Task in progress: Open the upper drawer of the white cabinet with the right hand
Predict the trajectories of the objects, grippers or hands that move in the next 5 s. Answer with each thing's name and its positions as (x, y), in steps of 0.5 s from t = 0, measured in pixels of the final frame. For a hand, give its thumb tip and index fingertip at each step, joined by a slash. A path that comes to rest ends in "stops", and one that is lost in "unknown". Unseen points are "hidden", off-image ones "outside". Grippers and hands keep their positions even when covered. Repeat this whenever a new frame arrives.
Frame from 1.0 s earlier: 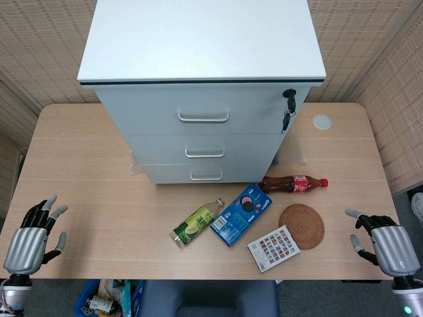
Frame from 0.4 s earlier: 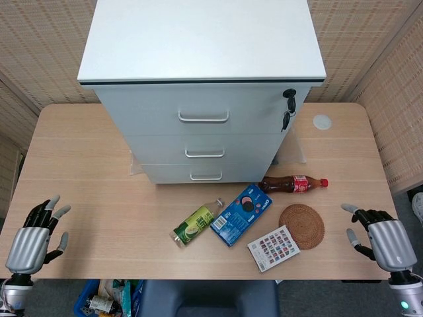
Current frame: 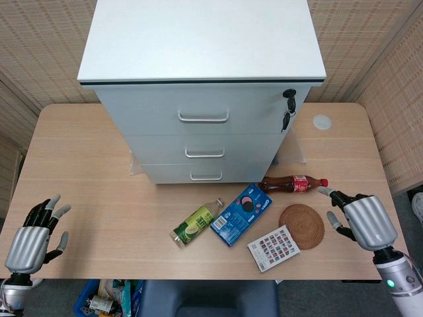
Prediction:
white cabinet drawer with handle: (205, 149) (205, 149) (205, 149) (205, 149) (205, 151) (205, 154) (205, 158) (205, 161) (205, 164) (205, 168) (205, 170)
right robot hand: (329, 213)/(319, 189) (287, 193)/(272, 171) (249, 179)/(232, 161) (236, 173)/(218, 155) (230, 174)/(213, 156) (229, 181)/(211, 162) (231, 189)/(213, 171) (233, 197)/(214, 179) (233, 206)/(214, 187) (233, 214)/(213, 195) (234, 224)/(212, 204)

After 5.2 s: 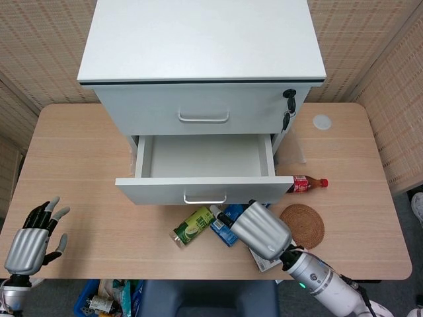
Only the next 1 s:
right robot hand: (234, 229)/(211, 207) (280, 221)/(256, 191) (362, 213)/(354, 188)

